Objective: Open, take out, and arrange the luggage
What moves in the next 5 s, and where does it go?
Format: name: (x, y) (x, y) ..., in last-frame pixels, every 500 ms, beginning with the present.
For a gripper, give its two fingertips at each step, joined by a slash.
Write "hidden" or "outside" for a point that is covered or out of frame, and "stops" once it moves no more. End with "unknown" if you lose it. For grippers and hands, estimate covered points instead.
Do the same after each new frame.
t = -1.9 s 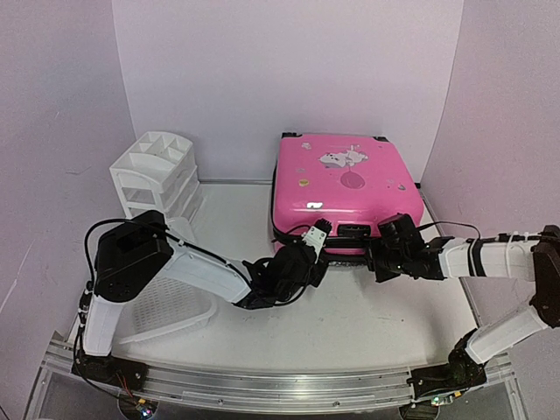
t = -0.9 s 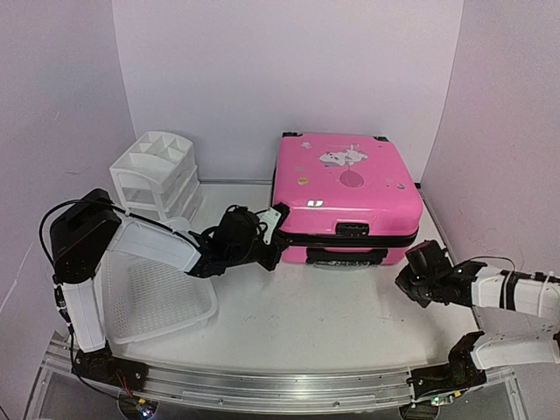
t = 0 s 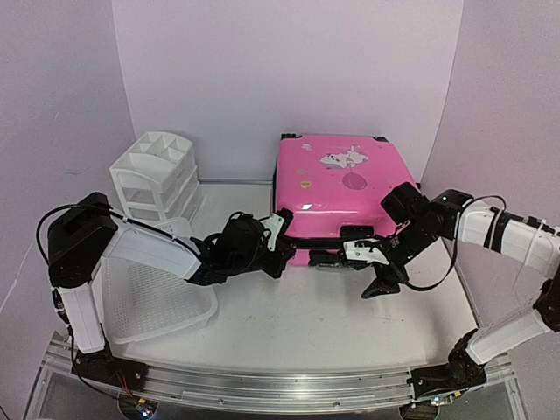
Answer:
pink suitcase: (347, 199) (347, 199) (346, 198) (346, 198) (358, 201) (357, 203) (357, 203) (357, 203) (359, 203) (360, 202) (355, 200)
robot's left gripper: (295, 254)/(295, 254) (296, 255)/(296, 255) (263, 258)/(274, 264) (257, 254)/(277, 264) (294, 259)/(315, 270) (295, 254)/(313, 262) (287, 267)/(303, 276) (306, 257)/(321, 265) (308, 256)/(317, 260) (313, 253)/(318, 255) (311, 252)/(312, 253)
robot's right gripper: (363, 296)/(356, 269) (341, 275)/(341, 253) (336, 269)/(336, 256) (338, 262)/(338, 259) (353, 269)/(353, 265) (359, 275)/(360, 272) stops

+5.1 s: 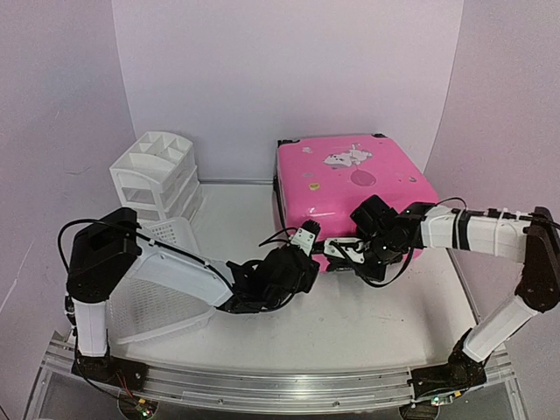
pink suitcase: (353, 199) (375, 221) (378, 228) (368, 230) (356, 232) (356, 232) (358, 232) (348, 226) stops
robot's left gripper: (307, 252)/(307, 253) (300, 267)/(300, 267) (290, 252)/(291, 252) (283, 229)/(283, 229) (270, 240)/(270, 240) (272, 240)/(272, 241) (280, 255)/(281, 255) (309, 278)/(310, 278) (311, 279)/(311, 280) (299, 273)/(299, 273) (265, 242)/(265, 242)
robot's right gripper: (357, 272)/(358, 268) (374, 303)/(374, 299) (372, 312)/(371, 308) (376, 333)/(372, 306) (376, 309)/(402, 296) (423, 264)/(458, 275) (411, 233)/(437, 259) (411, 203)/(440, 218) (384, 214)/(416, 202) (319, 247)/(342, 219) (323, 250)/(343, 228)

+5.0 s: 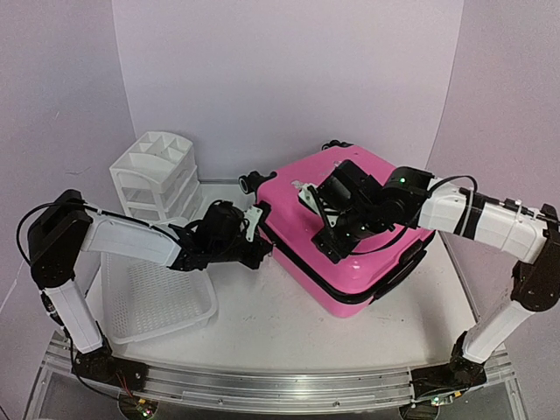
pink suitcase: (347, 226) (349, 224) (356, 219) (364, 220) (370, 219) stops
robot's left gripper: (269, 246)/(269, 246) (250, 216)/(251, 216) (276, 246)/(277, 246) (296, 269)/(297, 269) (306, 271)/(307, 271) (307, 271)/(307, 272) (301, 272)/(301, 273) (284, 269)/(284, 269) (285, 259)/(300, 282) (305, 269)/(320, 286) (305, 258)/(317, 267)
robot's right gripper: (322, 250)/(343, 228) (341, 259)/(366, 238) (399, 274)/(423, 253) (329, 222)/(353, 198) (285, 234)/(297, 210) (279, 250)/(289, 224) (281, 244)/(286, 230) (287, 240)/(291, 229) (288, 235)/(294, 226) (286, 231)/(293, 223) (284, 225)/(292, 218)

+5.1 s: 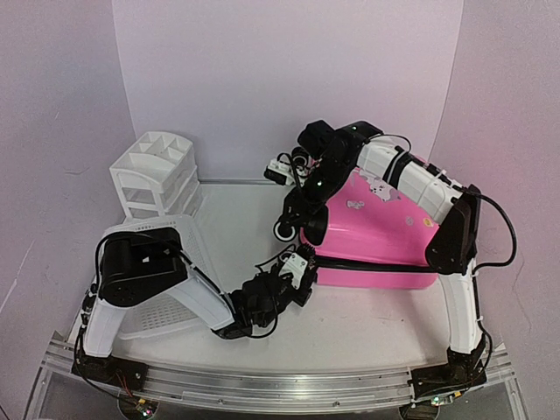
pink suitcase: (371, 218) (374, 220) (379, 222) (385, 225) (391, 228) (392, 231) (393, 235) (393, 235) (393, 236) (395, 237) (395, 242)
robot's left gripper: (306, 259)/(317, 267) (309, 264)/(310, 266) (308, 266)/(308, 267) (305, 261)/(305, 262) (314, 267)/(314, 267) (303, 252)/(304, 253) (315, 269)/(322, 287) (334, 275)/(339, 291) (338, 275)/(340, 281) (337, 276)/(338, 277) (323, 246)/(324, 246)
robot's right gripper: (284, 224)/(292, 217) (286, 223)/(296, 217) (291, 228)/(300, 221) (303, 237)/(309, 229) (313, 247)/(317, 238) (330, 270)/(330, 259) (332, 270)/(331, 260) (332, 270)/(331, 259) (333, 271)/(332, 260) (336, 275)/(335, 264) (348, 290)/(344, 276)

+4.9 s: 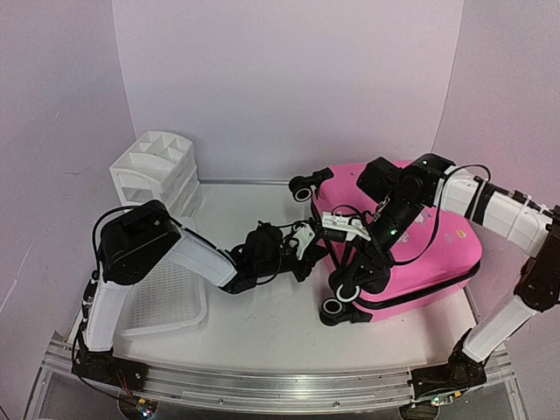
pink suitcase: (395, 241) (396, 246) (396, 248) (397, 247) (399, 247) (401, 239) (401, 232) (397, 227) (397, 227) (397, 227) (391, 222)
robot's left gripper: (326, 250)/(326, 251) (310, 231)/(311, 232) (303, 227)/(303, 227) (304, 212)/(305, 212) (286, 199)/(293, 198) (269, 192)/(282, 190) (282, 228)/(295, 240) (325, 242)/(338, 258) (356, 233)/(365, 242) (354, 230)/(357, 231) (335, 198)/(336, 198)
robot's right gripper: (345, 287)/(342, 273) (362, 305)/(356, 290) (374, 313)/(365, 297) (370, 306)/(361, 290) (367, 297)/(362, 281) (339, 253)/(341, 239) (314, 199)/(324, 188) (303, 190)/(314, 182) (305, 186)/(317, 179) (373, 172)/(402, 157) (453, 231)/(482, 201)

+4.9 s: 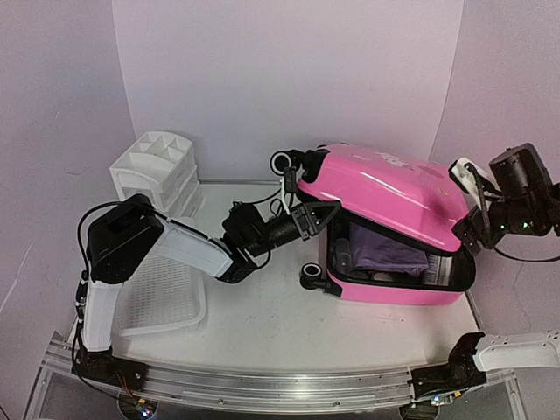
pink suitcase: (391, 224) (389, 212) (382, 207) (369, 199) (364, 191) (364, 190) (364, 190) (356, 192) (351, 195) (346, 198) (341, 201)
robot's left gripper: (336, 201)/(337, 201) (337, 160)/(338, 160) (331, 153)/(332, 152) (311, 161)/(316, 157) (317, 263)/(331, 288) (373, 241)/(384, 275) (374, 269)/(377, 294) (346, 286)/(346, 289) (322, 321)/(322, 324) stops
robot's right gripper: (453, 230)/(483, 200) (431, 227)/(449, 185) (407, 176)/(412, 144) (405, 152)/(406, 151) (398, 131)/(398, 130) (397, 129)/(397, 128) (396, 131)/(396, 130) (396, 129)/(397, 125) (390, 105)/(399, 89) (377, 95)/(377, 95) (395, 110)/(395, 110)

